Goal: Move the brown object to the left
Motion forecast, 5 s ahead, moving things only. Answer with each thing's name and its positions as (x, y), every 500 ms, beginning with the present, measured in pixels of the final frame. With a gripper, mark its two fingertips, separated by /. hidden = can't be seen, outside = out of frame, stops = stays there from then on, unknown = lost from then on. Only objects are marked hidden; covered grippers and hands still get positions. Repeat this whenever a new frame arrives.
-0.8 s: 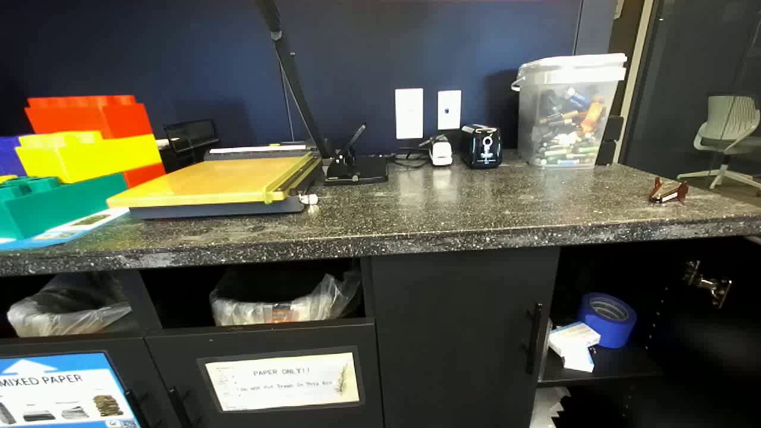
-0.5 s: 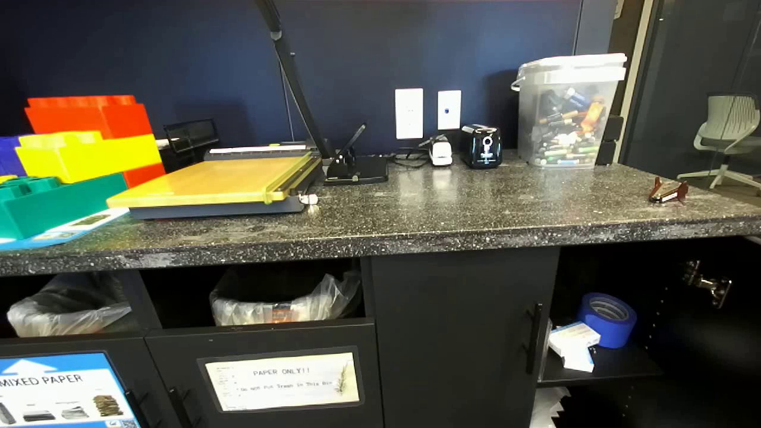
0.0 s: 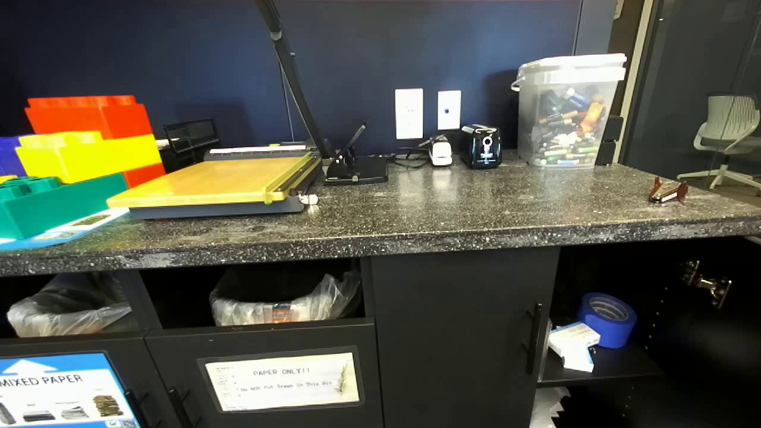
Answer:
brown staple remover: (667, 191) (667, 191) (667, 191) (667, 191) (668, 191) (670, 191) (672, 190) (663, 189) (586, 173) (488, 196) (482, 202)
gripper: outside outside outside outside/(702, 93) (743, 160)/(667, 159) (719, 198)/(651, 194) (700, 206)/(657, 202) (676, 202)/(659, 201) (600, 180)/(585, 179) (487, 206)/(474, 205) (479, 210)/(463, 208)

